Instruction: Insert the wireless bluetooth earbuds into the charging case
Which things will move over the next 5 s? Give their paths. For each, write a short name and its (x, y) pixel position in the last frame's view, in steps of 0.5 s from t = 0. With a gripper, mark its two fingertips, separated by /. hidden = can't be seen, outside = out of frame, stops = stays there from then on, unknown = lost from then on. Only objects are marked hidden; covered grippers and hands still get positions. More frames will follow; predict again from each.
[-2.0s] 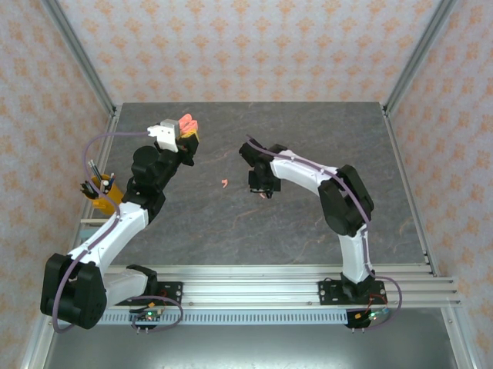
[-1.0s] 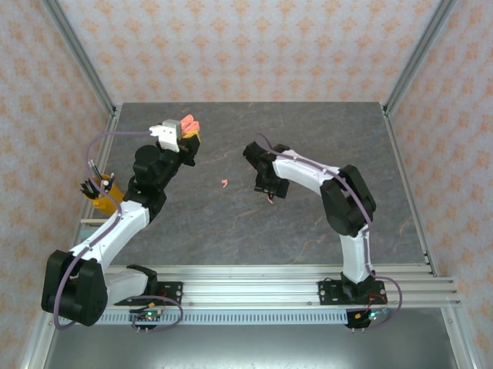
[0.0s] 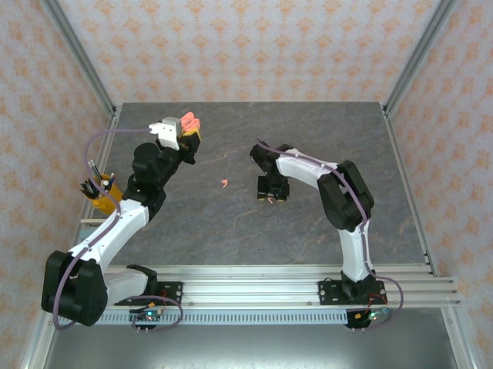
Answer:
pink charging case: (190, 122) (191, 123) (191, 123) (191, 123) (192, 125) (193, 128) (195, 129) (198, 131) (200, 132) stops
pink earbud: (270, 200) (270, 200) (270, 200) (270, 200) (271, 199) (272, 194) (284, 205) (291, 220) (291, 225) stops
robot's left gripper: (190, 127)/(196, 129) (191, 128)/(196, 129) (191, 128)/(197, 129) (191, 128)/(197, 129) (192, 130)/(197, 131) (194, 133)/(199, 134) (194, 135)/(200, 136) (199, 137)/(204, 138) stops
robot's right gripper: (265, 199)/(277, 199) (266, 197)/(277, 198) (267, 197)/(275, 197) (269, 196)/(273, 197) (271, 195)/(274, 196) (273, 188)/(275, 188) (275, 192)/(277, 193) (276, 183)/(284, 185) (288, 215)/(304, 219) (285, 223)/(300, 223) (285, 222)/(296, 222)

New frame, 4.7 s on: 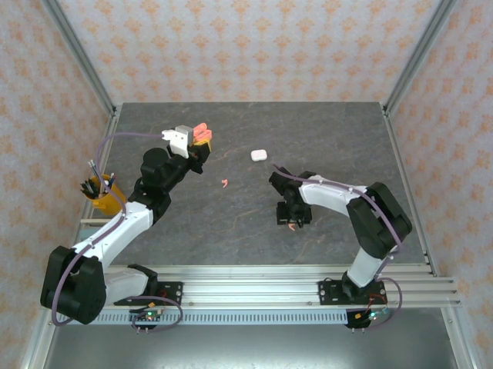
pink charging case: (202, 133) (202, 133) (202, 133) (202, 133) (202, 133) (202, 133) (202, 133) (204, 133) (215, 131) (235, 116) (242, 103)
pink earbud: (291, 225) (291, 225) (290, 226) (291, 226) (291, 227) (291, 227) (293, 228) hidden hidden (252, 100) (250, 98)
robot's left gripper: (202, 138)/(208, 139) (202, 138)/(208, 139) (203, 138)/(208, 139) (203, 137)/(208, 139) (202, 137)/(208, 139) (203, 137)/(208, 139) (203, 137)/(208, 139) (203, 138)/(208, 139) (216, 138)/(221, 140) (236, 119)/(241, 122) (241, 108)/(247, 111)
robot's right gripper: (285, 222)/(299, 222) (285, 222)/(296, 222) (285, 223)/(295, 222) (287, 224)/(297, 224) (288, 225)/(296, 225) (288, 225)/(294, 225) (289, 222)/(295, 222) (277, 177)/(282, 178) (265, 121)/(271, 124) (256, 96)/(261, 99) (253, 90)/(257, 93)

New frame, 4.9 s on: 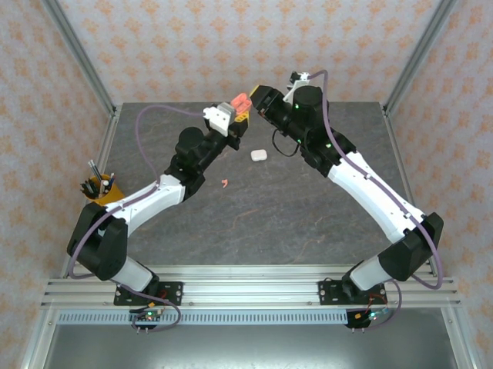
robot's right gripper: (253, 91)/(257, 95) (247, 93)/(251, 97) (243, 96)/(247, 99) (240, 97)/(244, 100) (239, 97)/(244, 100) (240, 97)/(244, 100) (240, 98)/(244, 101) (240, 99)/(244, 102) (236, 100)/(240, 102) (240, 102)/(244, 105) (246, 104)/(250, 108)

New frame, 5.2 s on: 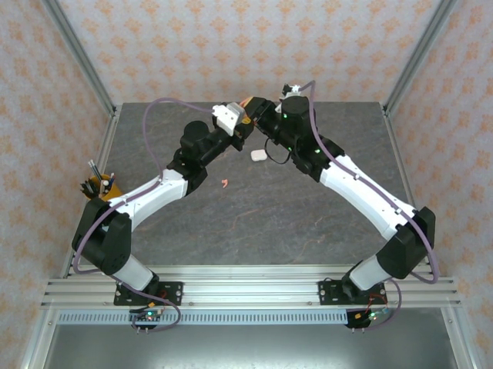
pink charging case: (248, 107) (252, 108) (252, 104) (252, 104) (252, 104) (252, 105) (249, 107) (232, 111) (200, 111) (172, 110) (171, 111)
pink earbud: hidden hidden hidden hidden hidden hidden hidden (228, 116) (201, 115) (174, 114) (172, 115)
robot's left gripper: (249, 111)/(254, 115) (252, 111)/(257, 115) (253, 109)/(257, 113) (253, 108)/(257, 112) (252, 108)/(257, 112) (252, 111)/(257, 114) (252, 111)/(257, 115) (237, 116)/(242, 120) (189, 117)/(195, 119) (171, 114)/(178, 115) (171, 117)/(178, 119)
robot's right gripper: (247, 103)/(251, 107) (248, 103)/(252, 106) (255, 102)/(259, 105) (252, 103)/(255, 107) (250, 104)/(254, 107) (248, 104)/(255, 109) (249, 101)/(260, 109) (272, 108)/(286, 118) (243, 163)/(260, 168) (221, 175)/(236, 177) (220, 182)/(234, 182)

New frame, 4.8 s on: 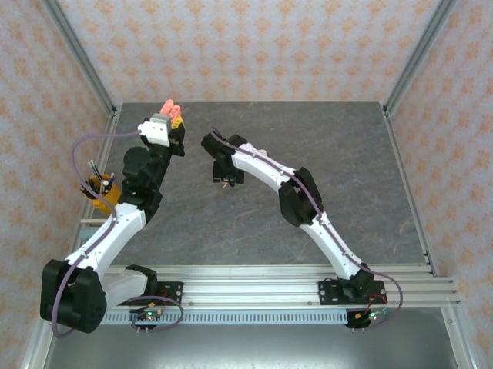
pink charging case: (171, 111) (170, 112) (170, 112) (172, 113) (174, 113) (188, 115) (220, 118) (253, 121) stops
pink earbud: (173, 115) (172, 116) (172, 116) (173, 117) (175, 118) (188, 119) (219, 122) (250, 124) stops
robot's left gripper: (171, 116)/(178, 117) (171, 117)/(177, 119) (171, 118)/(177, 119) (171, 118)/(178, 119) (172, 118)/(179, 119) (183, 121)/(189, 123) (226, 130)/(230, 134) (253, 125)/(256, 130) stops
robot's right gripper: (221, 181)/(235, 181) (221, 180)/(233, 181) (221, 182)/(231, 182) (223, 182)/(229, 182) (231, 182)/(236, 182) (252, 152)/(257, 153) (270, 110)/(276, 110) (267, 109)/(274, 109) stops

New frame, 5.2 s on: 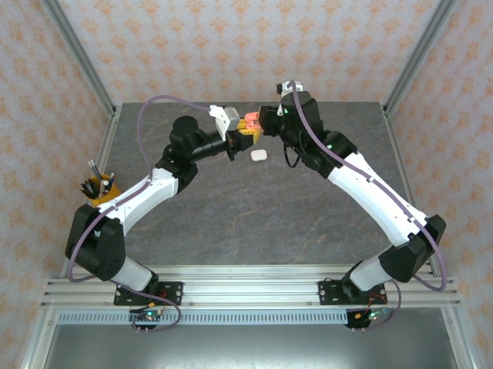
pink charging case: (256, 121) (256, 121) (257, 120) (257, 119) (257, 118) (259, 122) (261, 125) (262, 136) (262, 155) (263, 175) (260, 185)
robot's left gripper: (256, 125)/(259, 130) (257, 125)/(260, 130) (259, 125)/(262, 129) (259, 124)/(262, 129) (259, 123)/(262, 128) (259, 122)/(262, 126) (260, 123)/(262, 128) (264, 132)/(266, 137) (269, 137)/(272, 141) (265, 176)/(268, 176) (251, 189)/(266, 186)
robot's right gripper: (264, 110)/(270, 110) (264, 112)/(270, 112) (265, 115)/(270, 115) (262, 116)/(269, 115) (259, 116)/(270, 114) (259, 111)/(275, 110) (273, 83)/(290, 86) (261, 114)/(271, 116) (291, 127)/(303, 131) (310, 158)/(320, 163) (311, 152)/(326, 161)

